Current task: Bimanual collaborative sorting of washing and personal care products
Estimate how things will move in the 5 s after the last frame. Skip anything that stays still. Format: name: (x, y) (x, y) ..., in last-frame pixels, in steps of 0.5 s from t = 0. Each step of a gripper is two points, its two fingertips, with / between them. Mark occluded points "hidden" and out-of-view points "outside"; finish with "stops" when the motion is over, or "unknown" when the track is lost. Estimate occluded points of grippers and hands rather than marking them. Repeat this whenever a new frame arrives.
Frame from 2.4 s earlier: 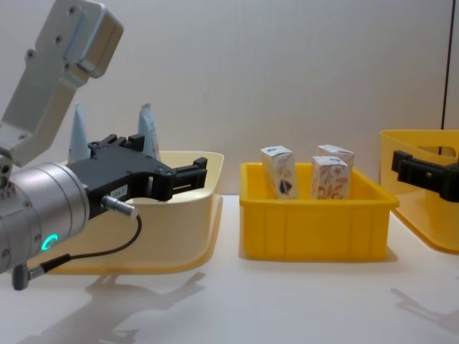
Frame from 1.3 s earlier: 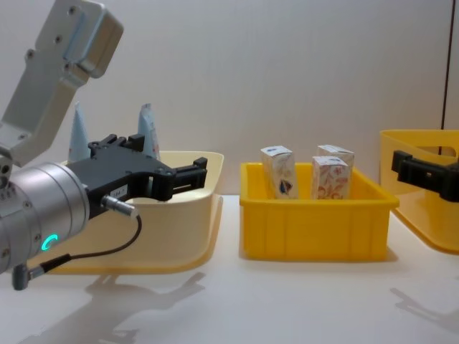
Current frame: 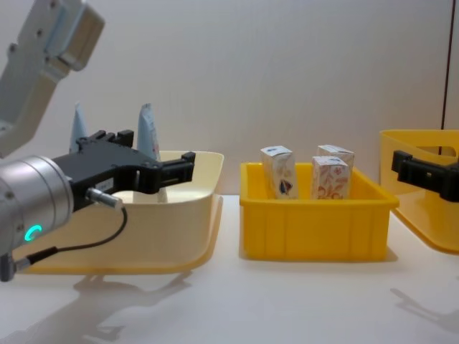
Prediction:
blue and white cleanser tube: (150, 171) (150, 171) (150, 171) (150, 171) (150, 170) (151, 163) (161, 130) (171, 97) (207, 63) (258, 63) (287, 80)
left gripper: (128, 138)/(190, 160) (117, 134)/(176, 151) (111, 140)/(168, 153) (117, 146)/(170, 158) (131, 148)/(174, 158) (147, 146)/(170, 150) (157, 111)/(179, 114) (166, 76)/(188, 79) (201, 38)/(221, 38) (255, 33)/(272, 31) (291, 51)/(304, 48)

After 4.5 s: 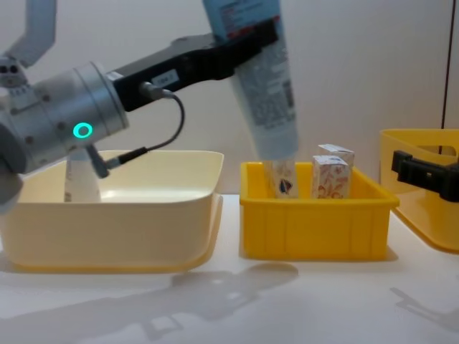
blue and white cleanser tube: (258, 63) (287, 80) (295, 89) (297, 91) (298, 92) (298, 92) (298, 92) (296, 93) (295, 95) (326, 80) (392, 42)
left gripper: (255, 33)/(272, 31) (291, 51)/(304, 48) (300, 61)/(314, 59) (302, 64)/(316, 62) (303, 65)/(316, 63) (303, 65)/(316, 63) (303, 65)/(316, 63) (303, 65)/(316, 63) (296, 62)/(325, 63) (284, 60)/(334, 65) (284, 60)/(334, 65)
right gripper: (397, 161)/(458, 153) (397, 160)/(458, 153) (394, 158)/(456, 149) (387, 151)/(444, 141) (359, 144)/(411, 128) (318, 144)/(370, 120) (285, 152)/(337, 127) (273, 153)/(299, 140) (271, 153)/(294, 141) (303, 135)/(326, 125) (374, 87)/(392, 78)

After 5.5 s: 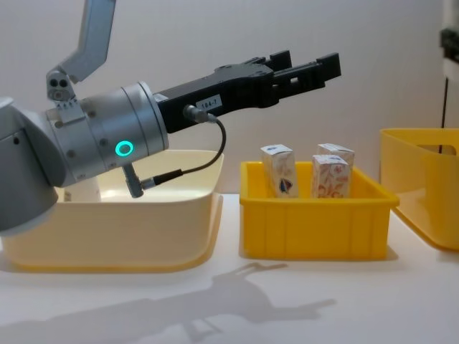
left gripper: (284, 60)/(334, 64) (284, 60)/(334, 64) (284, 60)/(334, 64) (284, 60)/(334, 64) (284, 60)/(334, 64) (284, 60)/(334, 64) (284, 60)/(334, 64) (281, 65)/(331, 70) (263, 86)/(316, 95) (240, 110)/(294, 122) (204, 129)/(261, 146)
right gripper: (445, 39)/(458, 32) outside outside outside outside outside outside outside outside (450, 96)/(458, 93) (423, 128)/(458, 122)

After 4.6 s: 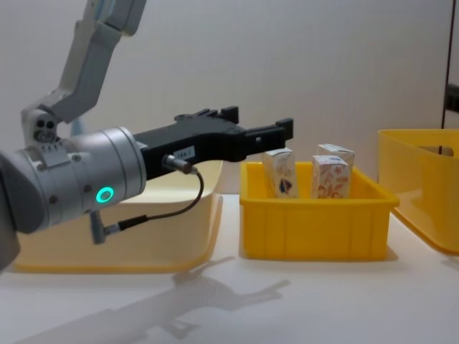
pink floral soap box: (330, 196) (330, 196) (330, 196) (330, 196) (330, 196) (330, 196) (330, 196) (330, 196) (329, 196) (325, 189) (327, 159)
left gripper: (233, 115)/(288, 128) (196, 133)/(255, 150) (156, 142)/(217, 163) (139, 142)/(202, 166) stops
right gripper: (450, 96)/(458, 93) (417, 135)/(458, 130) (397, 161)/(458, 153) (397, 161)/(458, 153) (383, 153)/(450, 147) (356, 147)/(419, 142) (327, 151)/(386, 145) (306, 164)/(362, 159) (303, 172)/(349, 167) (310, 168)/(337, 164) (314, 135)/(341, 132)

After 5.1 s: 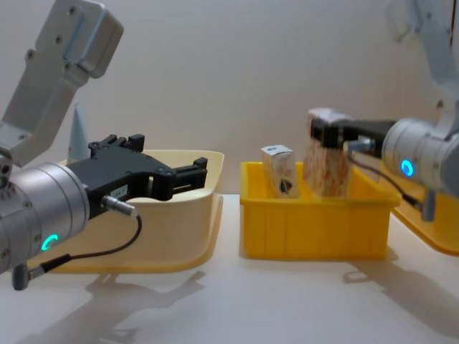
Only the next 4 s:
pink floral soap box: (328, 153) (361, 69) (439, 28) hidden hidden hidden hidden hidden hidden
right gripper: (315, 128)/(342, 126) (351, 42)/(378, 42) outside outside outside outside (457, 138)/(458, 138) (457, 128)/(458, 128) outside

